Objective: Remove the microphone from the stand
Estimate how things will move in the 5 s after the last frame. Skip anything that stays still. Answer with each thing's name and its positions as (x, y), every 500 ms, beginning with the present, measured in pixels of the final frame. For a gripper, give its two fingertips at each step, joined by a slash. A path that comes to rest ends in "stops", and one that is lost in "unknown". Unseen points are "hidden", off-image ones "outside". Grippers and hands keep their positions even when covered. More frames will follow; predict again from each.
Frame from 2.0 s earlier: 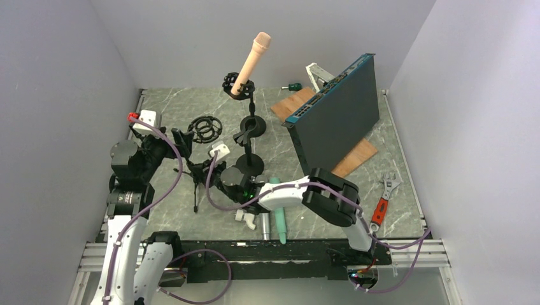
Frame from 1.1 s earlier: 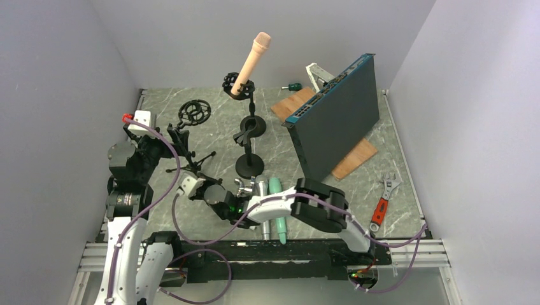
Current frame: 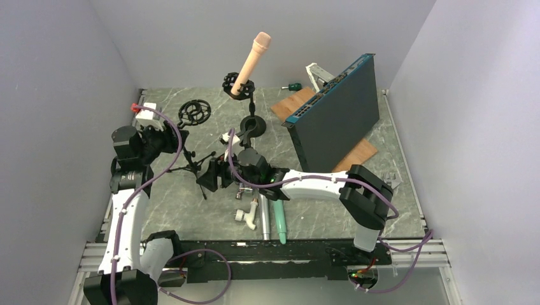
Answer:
black tripod stand with shock mount: (192, 142) (194, 147) (197, 157) (197, 162) stops
robot's left gripper: (176, 130)/(187, 131) (181, 137)/(191, 140) (183, 150)/(192, 153) (184, 156)/(193, 159) (183, 156)/(193, 158) (184, 154)/(195, 157) (179, 154)/(197, 158) (184, 156)/(194, 158) (187, 156)/(193, 157) (187, 156)/(193, 157) (183, 155)/(198, 158)
robot's right gripper: (197, 180)/(209, 172) (196, 175)/(209, 168) (197, 175)/(208, 169) (197, 178)/(204, 174) (195, 177)/(200, 174) (195, 187)/(206, 178) (194, 182)/(201, 177) (199, 179)/(200, 178) (198, 179)/(199, 176) (199, 178)/(200, 175) (194, 196)/(207, 176)

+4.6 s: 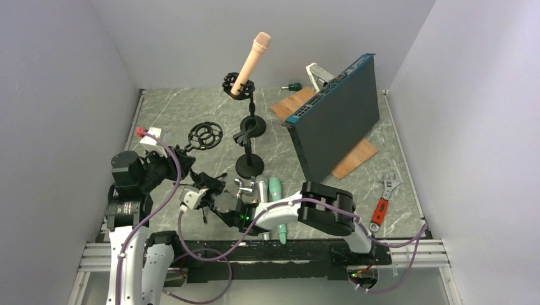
robot's right gripper: (198, 178)/(200, 176) (193, 194)/(208, 176) (197, 175)/(209, 172) (192, 183)/(203, 181) (193, 180)/(201, 178) (197, 178)/(198, 178) (196, 178)/(198, 177) (195, 178)/(197, 176) (194, 177)/(195, 174) (190, 187)/(198, 172) (194, 179)/(209, 170)

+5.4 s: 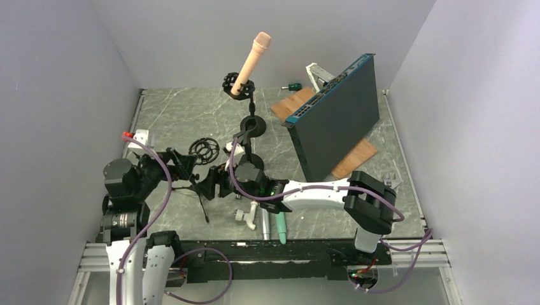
black tripod stand with shock mount: (199, 172) (200, 173) (199, 170) (197, 165) (195, 161) (185, 158) (172, 146) (161, 133) (155, 124) stops
robot's left gripper: (173, 153)/(196, 155) (175, 158)/(198, 159) (185, 171)/(203, 169) (189, 171)/(199, 169) (182, 153)/(191, 150) (170, 153)/(179, 149) (140, 119)/(149, 115) (140, 116)/(148, 113) (143, 117)/(154, 112) (134, 125)/(153, 112) (164, 113)/(183, 107)
robot's right gripper: (196, 186)/(210, 179) (209, 182)/(223, 173) (233, 183)/(247, 173) (253, 181)/(267, 172) (267, 178)/(283, 169) (266, 177)/(283, 168) (271, 175)/(288, 167) (271, 175)/(288, 168) (269, 176)/(287, 170) (266, 171)/(285, 163) (254, 154)/(276, 145)

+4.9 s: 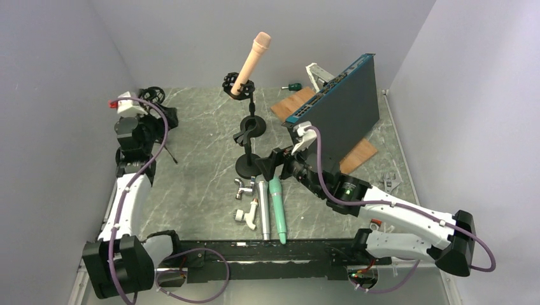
peach microphone: (251, 63) (251, 63) (251, 63) (252, 62) (252, 55) (264, 50) (277, 102) (287, 163) (296, 198) stops
robot's left gripper: (155, 116)/(174, 108) (190, 107)/(205, 106) (203, 111)/(215, 110) (201, 112)/(214, 110) (200, 112)/(213, 110) (200, 113)/(213, 111) (202, 113)/(215, 111) (209, 114)/(222, 113) (217, 116)/(228, 114) (218, 120)/(229, 118) (218, 120)/(229, 118)
robot's right gripper: (257, 159)/(278, 150) (246, 112)/(271, 108) (251, 74)/(272, 76) (240, 70)/(253, 73) (242, 62)/(250, 63) (252, 50)/(261, 50) (269, 110)/(278, 108) (282, 188)/(289, 185) (292, 206)/(299, 205) stops

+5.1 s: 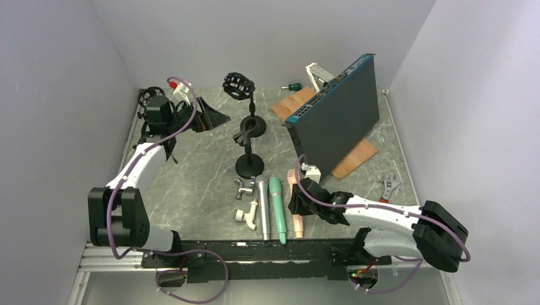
black round-base stand with shock mount: (246, 104) (246, 104) (246, 104) (246, 104) (246, 104) (237, 108) (226, 113) (213, 120) (200, 126) (196, 127) (195, 126)
robot's left gripper: (218, 120)/(229, 118) (218, 121)/(230, 119) (217, 110)/(229, 108) (226, 95)/(237, 86) (229, 94)/(233, 88) (232, 89)/(232, 88) (190, 100)/(191, 100) (171, 114)/(183, 104) (160, 97)/(184, 91) (205, 83)/(229, 91) (205, 92)/(221, 100)
robot's right gripper: (290, 205)/(298, 205) (286, 205)/(299, 204) (283, 201)/(303, 199) (283, 193)/(304, 191) (293, 191)/(314, 189) (297, 192)/(318, 191) (294, 194)/(315, 192) stops

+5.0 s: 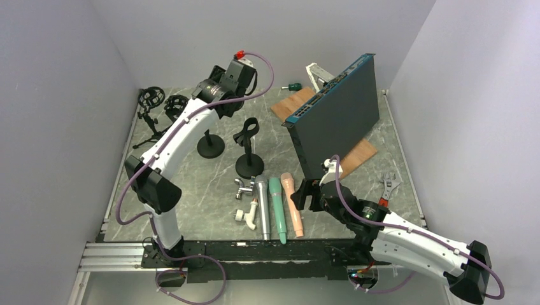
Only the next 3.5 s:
robot's left gripper: (205, 92)/(221, 100) (202, 97)/(217, 105) (198, 102)/(213, 109) (196, 104)/(211, 110) (201, 115)/(216, 121) (204, 119)/(223, 127) (218, 107)/(241, 117) (191, 103)/(220, 118)
robot's right gripper: (292, 195)/(312, 193) (293, 195)/(313, 193) (293, 195)/(313, 193) (292, 195)/(313, 193) (292, 196)/(312, 194) (293, 194)/(314, 193) (297, 188)/(319, 186) (311, 167)/(337, 164)

